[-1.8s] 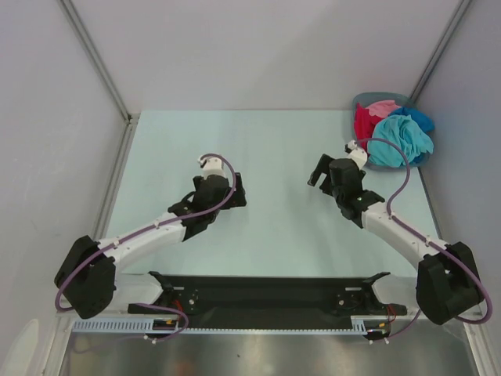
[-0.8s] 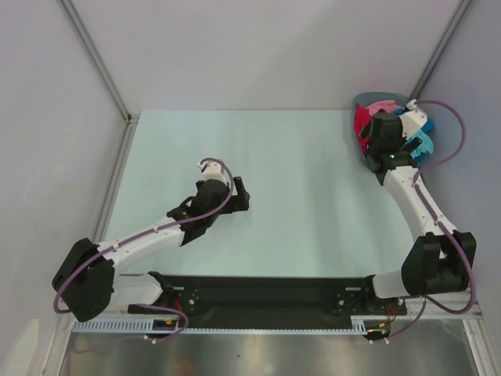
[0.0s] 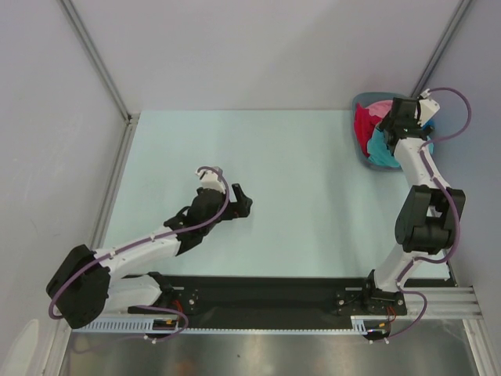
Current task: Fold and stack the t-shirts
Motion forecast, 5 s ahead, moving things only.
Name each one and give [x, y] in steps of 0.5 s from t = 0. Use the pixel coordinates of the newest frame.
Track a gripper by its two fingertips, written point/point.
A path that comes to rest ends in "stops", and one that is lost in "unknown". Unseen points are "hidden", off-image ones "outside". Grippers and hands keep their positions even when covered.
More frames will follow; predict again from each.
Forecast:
turquoise t-shirt: [398, 142] [393, 138] [316, 129] [302, 141] [317, 165] [301, 183] [306, 200] [292, 199] stops
robot's left gripper: [227, 202]/[251, 200] [229, 203]/[253, 201] [235, 206]/[258, 206] [239, 208]/[263, 209] [242, 194]/[267, 194] [241, 195]/[266, 195] [241, 196]/[266, 196] [239, 194]/[264, 194] [239, 196]/[265, 197] stops
robot's right gripper: [390, 128]/[408, 143] [388, 135]/[388, 135] [320, 81]/[320, 81] [308, 111]/[308, 111] [304, 139]/[304, 139] [324, 129]/[324, 129] [299, 156]/[299, 156] [276, 167]/[295, 170] [305, 173]/[325, 179] [332, 190]/[351, 200] [328, 207]/[342, 217]

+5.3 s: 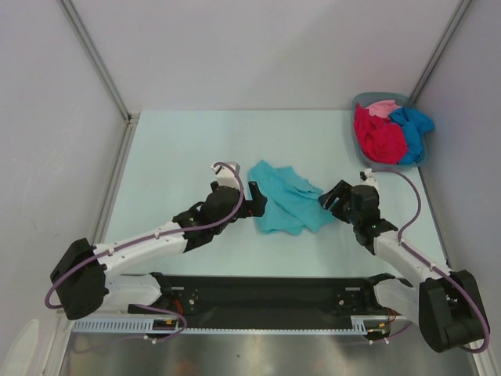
turquoise t-shirt: [291, 199] [291, 199] [291, 199] [291, 199] [289, 199] [287, 198] [288, 198] [290, 199] [292, 200] [296, 193] [304, 176]
robot's right gripper: [320, 198]/[334, 206] [321, 195]/[335, 203] [323, 200]/[337, 208] [323, 203]/[334, 210] [321, 197]/[329, 201] [322, 191]/[330, 195] [327, 197]/[327, 197] [332, 196]/[334, 197] [332, 201]/[333, 201] [333, 180]/[333, 180] [336, 110]/[336, 110]

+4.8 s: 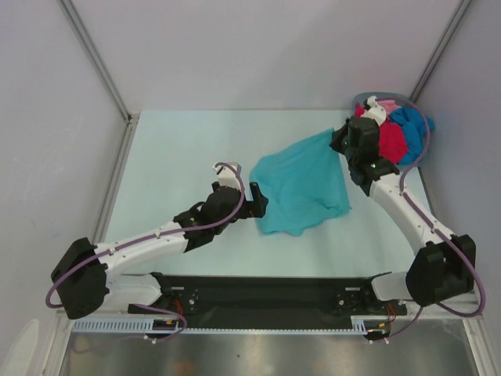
turquoise t-shirt: [301, 184] [308, 165] [319, 168] [321, 168] [321, 168] [322, 168] [322, 168] [320, 168] [300, 158] [277, 143] [269, 132]
robot's left gripper: [241, 198]/[267, 199] [241, 193]/[266, 192] [254, 168]/[275, 163] [276, 178]/[293, 171] [266, 183]/[285, 176] [270, 189]/[280, 185] [275, 184]/[284, 181] [276, 192]/[276, 192] [249, 148]/[249, 148] [209, 130]/[209, 130] [210, 99]/[210, 99]
robot's right gripper: [336, 134]/[336, 134] [352, 83]/[352, 83] [366, 99]/[366, 99] [368, 99]/[368, 99] [368, 99]/[368, 99] [372, 100]/[372, 100] [372, 99]/[372, 99] [372, 99]/[372, 99] [372, 98]/[372, 98] [373, 95]/[373, 95] [376, 91]/[376, 91]

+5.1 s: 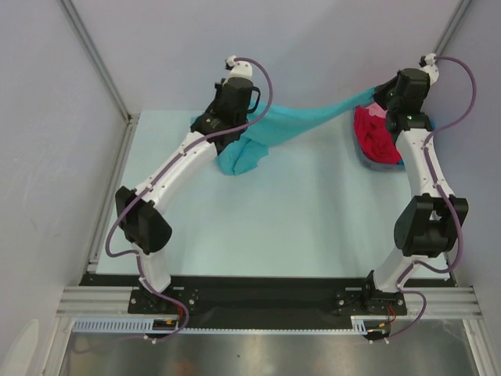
turquoise t-shirt: [269, 129] [278, 131] [285, 160] [291, 197] [288, 197] [288, 196] [288, 193] stops
robot's left gripper: [218, 99]/[218, 99] [221, 98]/[221, 98] [236, 146]/[236, 146] [245, 196]/[268, 202] [226, 141]/[252, 142] [240, 169]/[260, 168] [242, 165]/[262, 164] [241, 165]/[261, 164] [233, 166]/[253, 165] [242, 171]/[261, 169] [246, 175]/[246, 175]
robot's right gripper: [379, 88]/[379, 88] [384, 79]/[384, 79] [390, 94]/[390, 94] [364, 153]/[364, 153] [363, 140]/[363, 140] [362, 141]/[362, 141] [344, 121]/[344, 121] [341, 122]/[353, 133] [348, 120]/[361, 132] [354, 113]/[368, 125] [351, 122]/[360, 129]

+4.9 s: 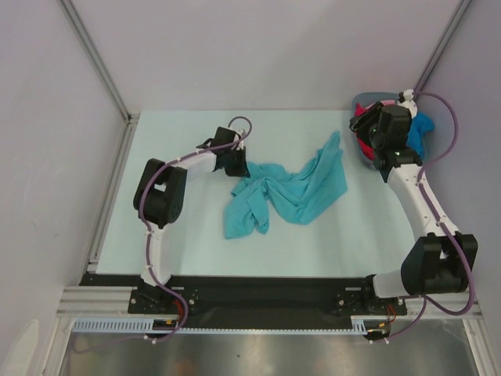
turquoise t-shirt: [288, 190] [282, 183] [270, 174] [258, 165] [253, 163] [253, 163] [253, 163] [253, 163] [252, 164] [250, 168] [246, 174]
robot's left gripper: [248, 176]/[248, 176] [230, 150]/[230, 150] [200, 114]/[200, 114] [194, 127]/[218, 125] [229, 174]/[255, 176] [216, 213]/[241, 213] [226, 219]/[247, 219] [238, 215]/[238, 215] [231, 213]/[231, 213] [202, 233]/[202, 233] [190, 231]/[190, 231]
robot's right gripper: [352, 120]/[362, 128] [345, 131]/[352, 138] [338, 153]/[348, 161] [335, 163]/[345, 171] [332, 183]/[342, 192] [330, 182]/[341, 191] [330, 182]/[340, 191] [330, 183]/[339, 190] [329, 182]/[337, 189] [328, 180]/[336, 188] [325, 184]/[333, 192]

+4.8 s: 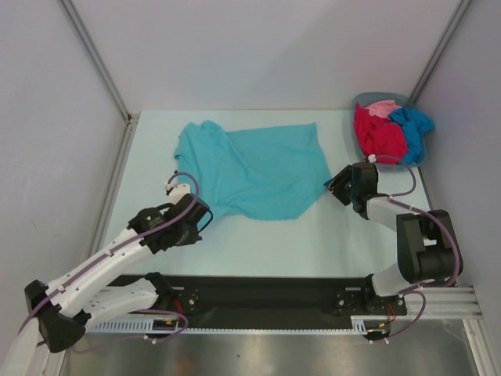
robot's left gripper: [191, 235]/[191, 235] [188, 241]/[190, 241] [188, 241]/[196, 240] [213, 221]/[221, 221] [218, 218]/[226, 217] [223, 216]/[230, 215] [226, 214]/[233, 214] [230, 213]/[236, 213] stops
robot's right gripper: [325, 184]/[333, 191] [328, 176]/[335, 184] [331, 174]/[338, 182] [333, 183]/[339, 192] [326, 186]/[326, 186] [319, 167]/[319, 167] [292, 155]/[297, 158] [314, 154]/[323, 160] [320, 171]/[328, 178] [320, 175]/[327, 181] [316, 181]/[323, 187]

